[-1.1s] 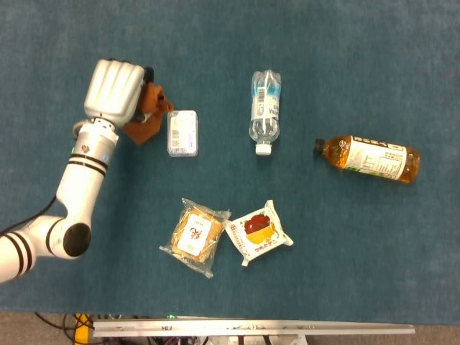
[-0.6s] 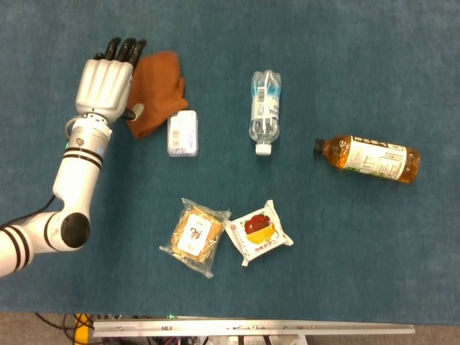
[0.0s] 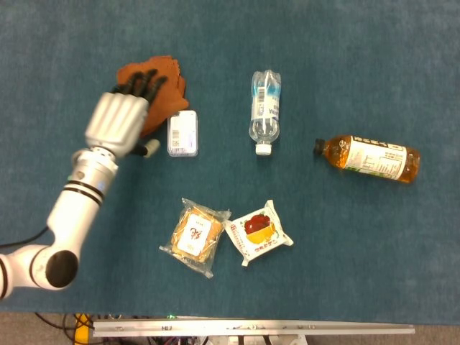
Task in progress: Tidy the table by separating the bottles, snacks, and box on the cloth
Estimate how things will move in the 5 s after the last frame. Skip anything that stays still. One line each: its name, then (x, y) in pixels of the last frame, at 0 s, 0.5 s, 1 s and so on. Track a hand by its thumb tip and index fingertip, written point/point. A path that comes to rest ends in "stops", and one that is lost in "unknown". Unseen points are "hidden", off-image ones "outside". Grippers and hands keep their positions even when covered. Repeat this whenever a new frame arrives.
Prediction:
brown cloth: (150, 93) (150, 93) (150, 93) (149, 93) (145, 91) (141, 92) stops
small clear plastic box: (183, 133) (183, 133) (183, 133) (184, 130) (175, 121) (143, 109) (134, 104) (138, 104) stops
left robot hand: (155, 143)/(165, 78) (193, 163)/(212, 105) (184, 160)/(205, 104) (178, 154)/(192, 104) (169, 145)/(179, 95) (137, 134)/(145, 83) (116, 128)/(124, 65) (95, 125)/(99, 55) (86, 144)/(89, 72) (74, 164)/(78, 92) (65, 179)/(69, 107)
right robot hand: outside outside outside outside outside outside outside outside (451, 147)/(455, 71) (418, 149)/(403, 76) (386, 154)/(359, 84)

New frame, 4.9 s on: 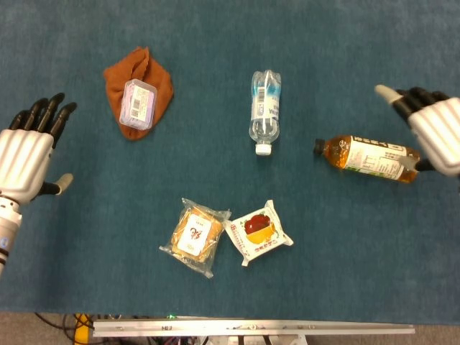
clear water bottle: (265, 111) (265, 111) (265, 111) (265, 111) (265, 111) (272, 114) (296, 116) (321, 118) (318, 121) stops
amber tea bottle: (369, 158) (369, 158) (369, 158) (369, 158) (369, 158) (369, 158) (369, 158) (369, 163) (367, 172) stops
left robot hand: (70, 176)/(75, 105) (51, 185)/(52, 112) (38, 191)/(34, 117) (27, 193)/(19, 119) (22, 196)/(13, 122) (22, 198)/(12, 124) (28, 198)/(20, 125) (36, 198)/(31, 126) (37, 199)/(33, 126) (24, 188)/(16, 113) (5, 177)/(2, 102)
right robot hand: (401, 160)/(378, 88) (344, 139)/(305, 73) (309, 123)/(264, 69) (282, 121)/(242, 77) (275, 125)/(231, 87) (278, 122)/(245, 95) (301, 123)/(274, 96) (327, 125)/(300, 98) (329, 127)/(297, 95) (360, 113)/(333, 68) (437, 115)/(430, 56)

